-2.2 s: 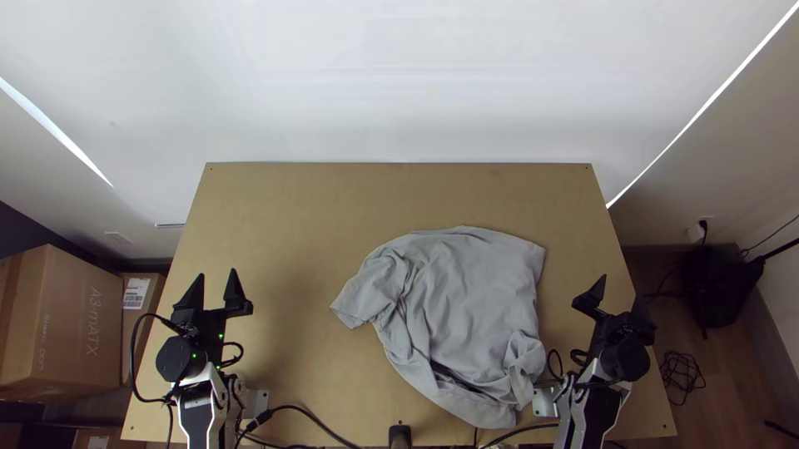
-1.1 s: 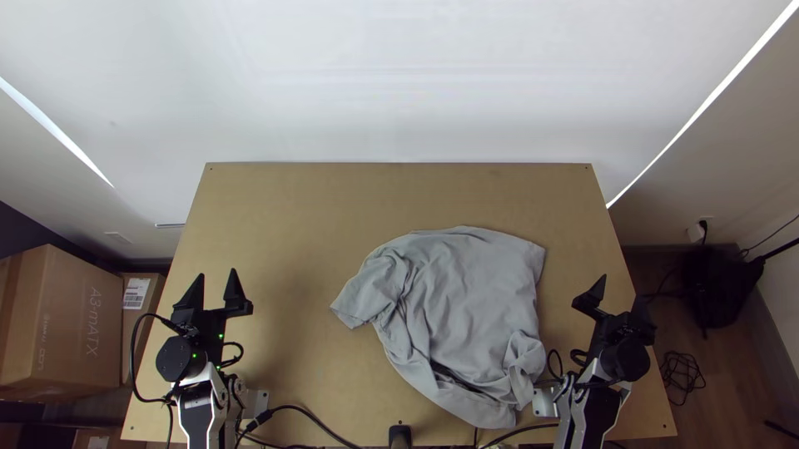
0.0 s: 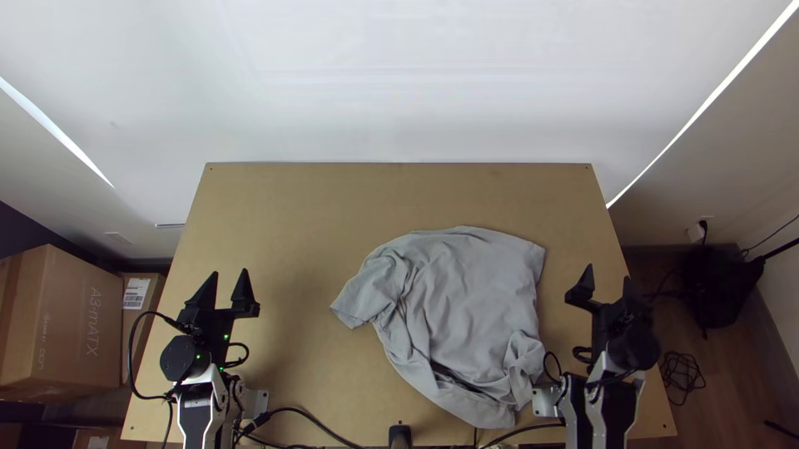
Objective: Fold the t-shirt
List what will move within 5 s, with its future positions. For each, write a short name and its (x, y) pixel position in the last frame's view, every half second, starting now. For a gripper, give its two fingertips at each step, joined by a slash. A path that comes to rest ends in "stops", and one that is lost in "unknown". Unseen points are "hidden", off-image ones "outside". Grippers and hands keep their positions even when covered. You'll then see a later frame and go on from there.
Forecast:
grey t-shirt: (454, 316) (454, 316) (454, 316) (454, 316) (454, 316) (455, 314) (456, 310) (456, 306) (462, 290) (471, 270) (471, 273)
robot's left gripper: (222, 272)/(255, 271) (211, 264)/(246, 262) (197, 252)/(235, 249) (196, 267)/(235, 262) (199, 273)/(237, 267) (194, 273)/(233, 267) (194, 273)/(233, 267) (243, 283)/(279, 288) (319, 311)/(343, 329) (349, 317)/(371, 336) (362, 310)/(384, 325)
robot's right gripper: (588, 262)/(627, 275) (565, 206)/(610, 208) (469, 188)/(509, 175) (396, 220)/(429, 205) (365, 269)/(395, 255) (354, 268)/(383, 255) (357, 264)/(385, 252) (383, 198)/(413, 193) (434, 133)/(468, 137) (464, 121)/(499, 128) (467, 123)/(503, 131)

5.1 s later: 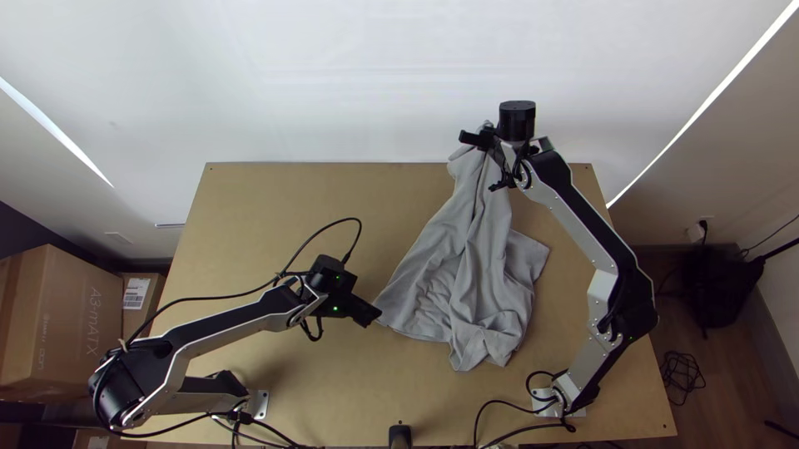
grey t-shirt: (471, 273) (456, 249) (441, 224) (427, 187) (417, 133) (411, 227) (407, 314) (413, 316) (418, 289) (418, 268) (416, 268)
robot's left gripper: (365, 308)/(387, 322) (369, 308)/(392, 322) (310, 234)/(336, 235) (233, 148)/(265, 146) (110, 82)/(160, 86) outside/(41, 176) (196, 220)/(227, 217) (259, 241)/(285, 237) (274, 215)/(298, 210) (275, 196)/(300, 190) (236, 170)/(264, 162)
robot's right gripper: (467, 124)/(503, 132) (480, 121)/(516, 130) (536, 117)/(571, 132) (558, 93)/(599, 104) outside/(739, 22) outside (556, 193)/(597, 198) (522, 205)/(552, 216) (515, 179)/(542, 191) (515, 159)/(542, 170) (545, 140)/(578, 155)

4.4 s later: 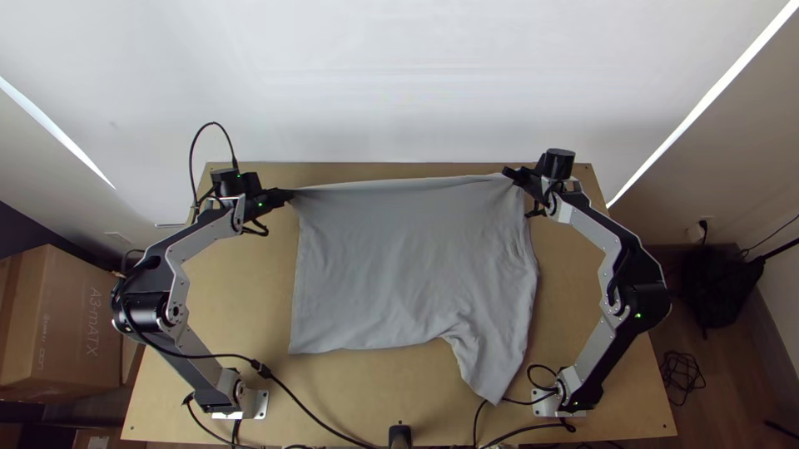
robot's left gripper: (277, 196)/(301, 191) (244, 172)/(271, 165) (231, 196)/(259, 188) (219, 206)/(249, 199) (217, 205)/(247, 198) (209, 202)/(240, 194) (210, 206)/(241, 199) (248, 313)/(274, 332) (267, 344)/(288, 366) (276, 349)/(299, 369) (295, 339)/(317, 359)
robot's right gripper: (509, 163)/(536, 174) (539, 138)/(569, 153) (555, 201)/(590, 217) (530, 293)/(562, 311) (518, 307)/(549, 326) (507, 311)/(538, 326) (504, 310)/(536, 324) (505, 306)/(536, 320) (503, 302)/(534, 316) stops

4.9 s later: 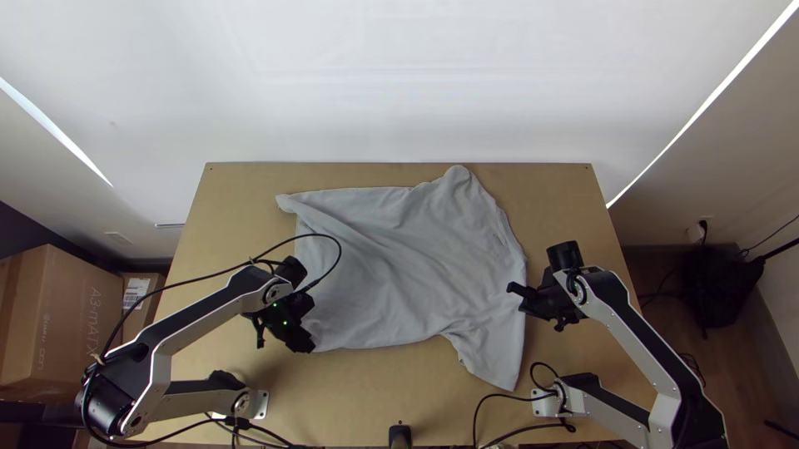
grey t-shirt: (415, 268) (402, 231) (390, 193) (382, 174) (388, 229) (395, 283) (401, 326) (405, 323) (405, 312) (406, 293) (407, 274)
robot's left gripper: (292, 343)/(314, 362) (279, 318)/(304, 333) (257, 221)/(290, 231) (173, 102)/(222, 105) outside outside (200, 237)/(240, 238) (248, 242)/(281, 242) (265, 225)/(294, 223) (272, 203)/(300, 200) (275, 203)/(302, 198)
robot's right gripper: (503, 300)/(534, 315) (522, 287)/(554, 303) (531, 199)/(566, 210) (568, 78)/(607, 91) outside outside (554, 210)/(590, 214) (514, 221)/(545, 226) (497, 200)/(525, 206) (488, 174)/(515, 180) (484, 165)/(510, 171)

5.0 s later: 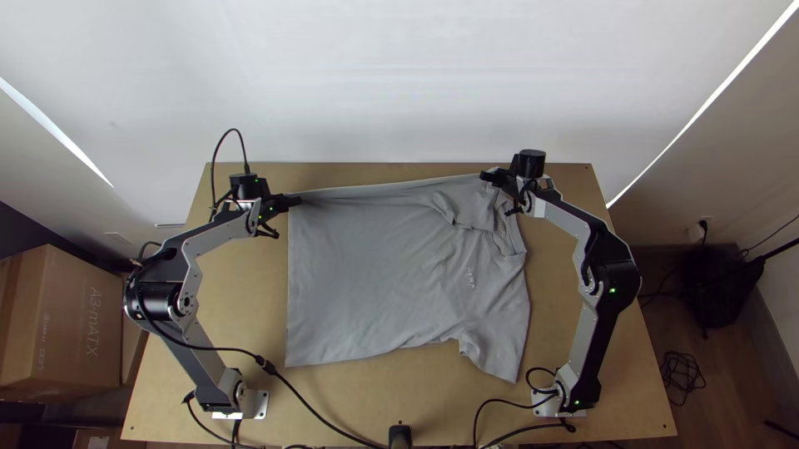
robot's left gripper: (274, 203)/(301, 197) (269, 211)/(297, 206) (272, 235)/(300, 230) (272, 254)/(300, 249) (253, 258)/(283, 253) (243, 258)/(275, 254) (241, 261)/(273, 258) (238, 282)/(271, 279) (252, 348)/(283, 355) (258, 359)/(288, 375) (272, 358)/(300, 378)
robot's right gripper: (484, 166)/(510, 172) (493, 174)/(521, 181) (498, 202)/(526, 209) (503, 213)/(532, 220) (526, 231)/(559, 241) (522, 294)/(555, 304) (514, 306)/(546, 316) (509, 305)/(540, 315) stops

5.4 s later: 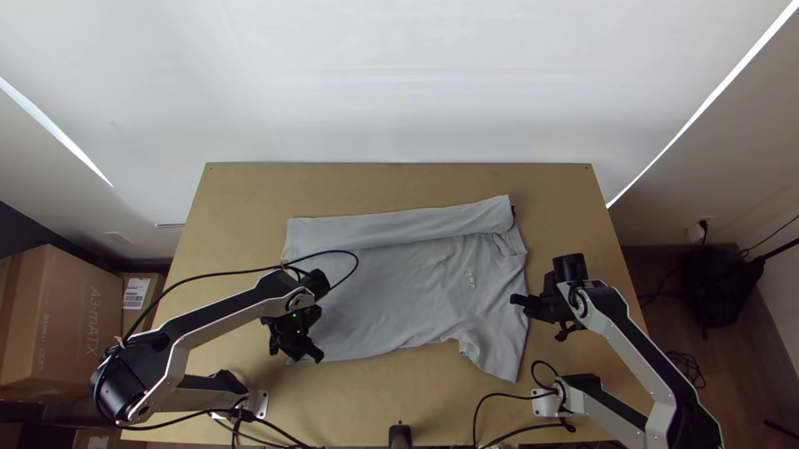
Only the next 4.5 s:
grey t-shirt: (408, 284) (411, 279) (413, 267) (409, 256) (405, 244) stops
robot's left gripper: (283, 353)/(310, 373) (270, 339)/(298, 354) (272, 294)/(303, 304) (267, 261)/(298, 266) (272, 234)/(303, 237) (273, 231)/(302, 232) (276, 232)/(305, 231) (283, 234)/(307, 227) (275, 249)/(296, 239) (279, 252)/(299, 242)
robot's right gripper: (508, 305)/(539, 313) (527, 296)/(558, 308) (519, 274)/(551, 283) (506, 234)/(538, 242) (493, 202)/(523, 209) (485, 192)/(513, 200) (485, 195)/(513, 204) (505, 177)/(535, 187) (516, 169)/(547, 181) (520, 169)/(552, 183)

